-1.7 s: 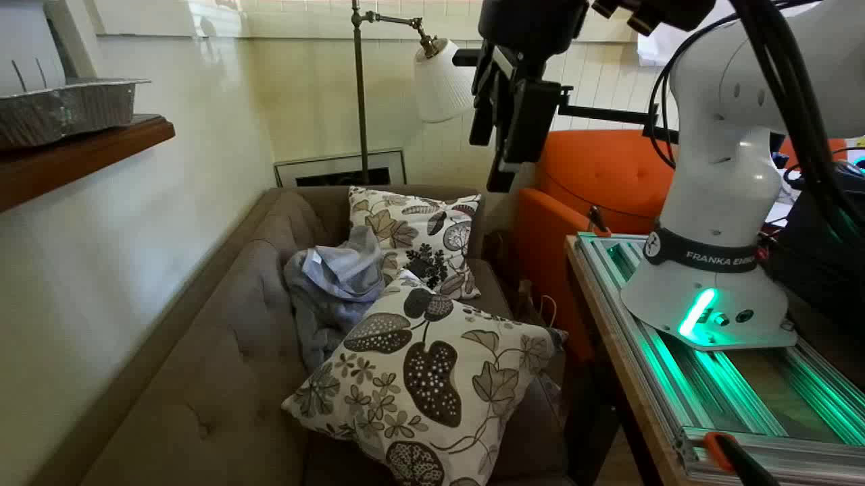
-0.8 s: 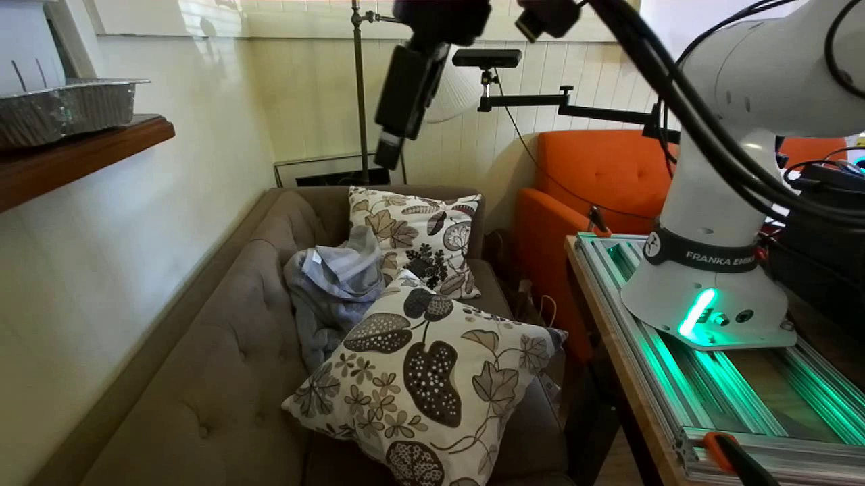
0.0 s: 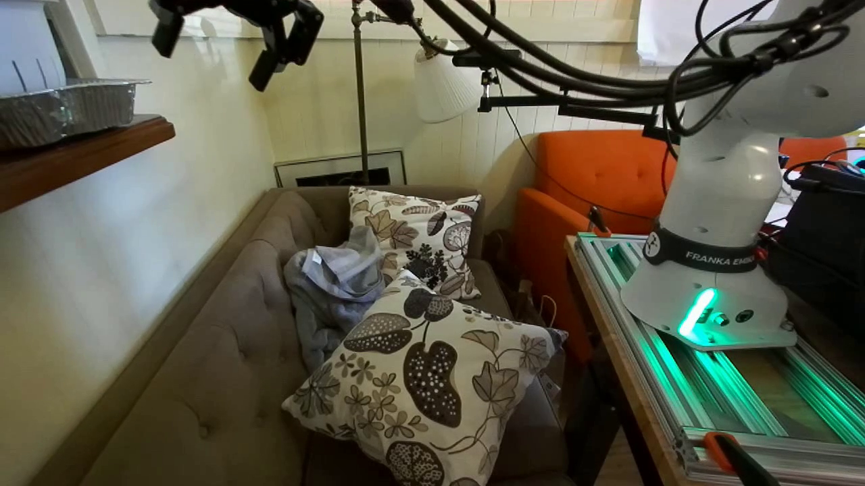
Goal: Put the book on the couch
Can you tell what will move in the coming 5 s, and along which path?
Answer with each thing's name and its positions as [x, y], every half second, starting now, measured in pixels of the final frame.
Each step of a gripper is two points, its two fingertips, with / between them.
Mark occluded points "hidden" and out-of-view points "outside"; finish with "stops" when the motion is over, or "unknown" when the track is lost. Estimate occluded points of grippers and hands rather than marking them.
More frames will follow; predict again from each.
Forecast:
gripper: [251, 84]/[162, 51] [164, 92]/[49, 25] [159, 93]/[42, 25] [114, 168]/outside [83, 184]/outside [82, 181]/outside [64, 170]/outside [65, 179]/outside [11, 181]/outside outside outside

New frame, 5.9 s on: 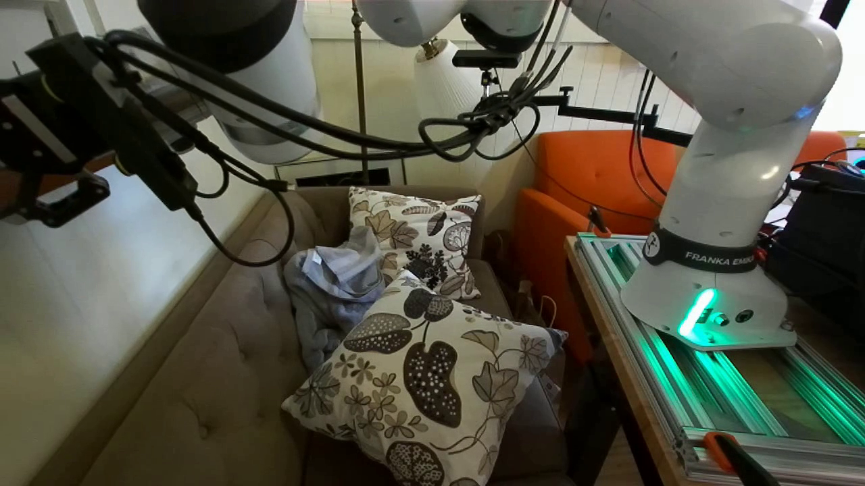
paperback book: hidden hidden hidden hidden hidden hidden hidden hidden [220, 102] [276, 166] [281, 172]
gripper: outside outside outside outside outside outside outside outside [283, 90]/[273, 72] [304, 152]/[296, 138] [309, 166]/[302, 153]

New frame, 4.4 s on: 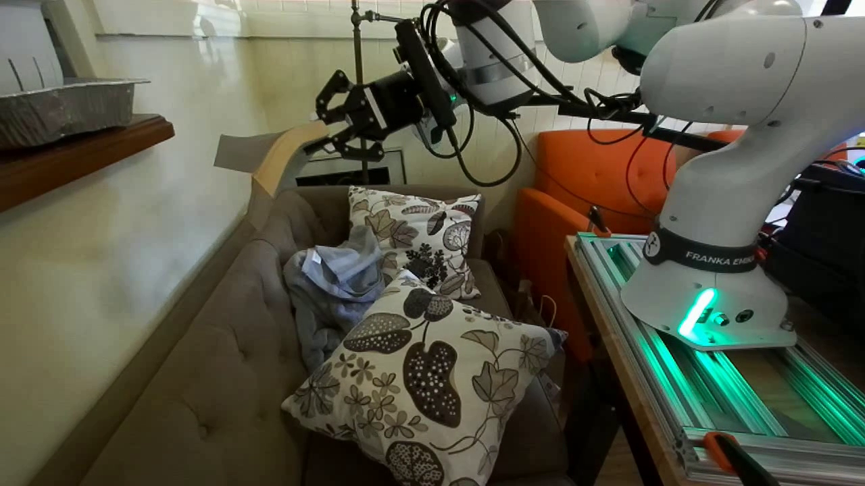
paperback book: [276, 165] [280, 170] [274, 166] [241, 137] [243, 146] [245, 155] [238, 166] [223, 179] [211, 192] [226, 207] [241, 221]
gripper: [305, 152]/[297, 137] [308, 162]/[301, 148] [292, 171]/[287, 158] [262, 135]/[258, 121] [263, 138]/[259, 125] [268, 162]/[263, 150] [262, 163]/[258, 151] [255, 182]/[250, 170] [232, 189]/[228, 177] [271, 232]/[268, 222] [261, 217]/[259, 206]

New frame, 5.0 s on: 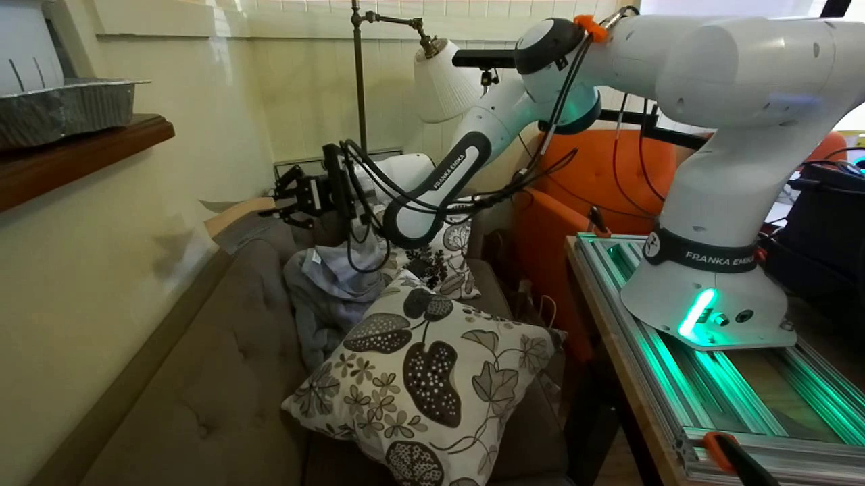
paperback book: [241, 221] [237, 222] [229, 224] [223, 232] [234, 247] [234, 251] [219, 259] [224, 268] stops
gripper: [261, 217]/[259, 206] [264, 222]/[261, 211] [247, 217]/[245, 206] [237, 225]/[235, 214] [260, 252]/[257, 242] [258, 253]/[255, 243] [239, 258]/[234, 249] [250, 274]/[237, 259] [276, 281]/[252, 253] [323, 254]/[293, 228] [362, 201]/[326, 181]

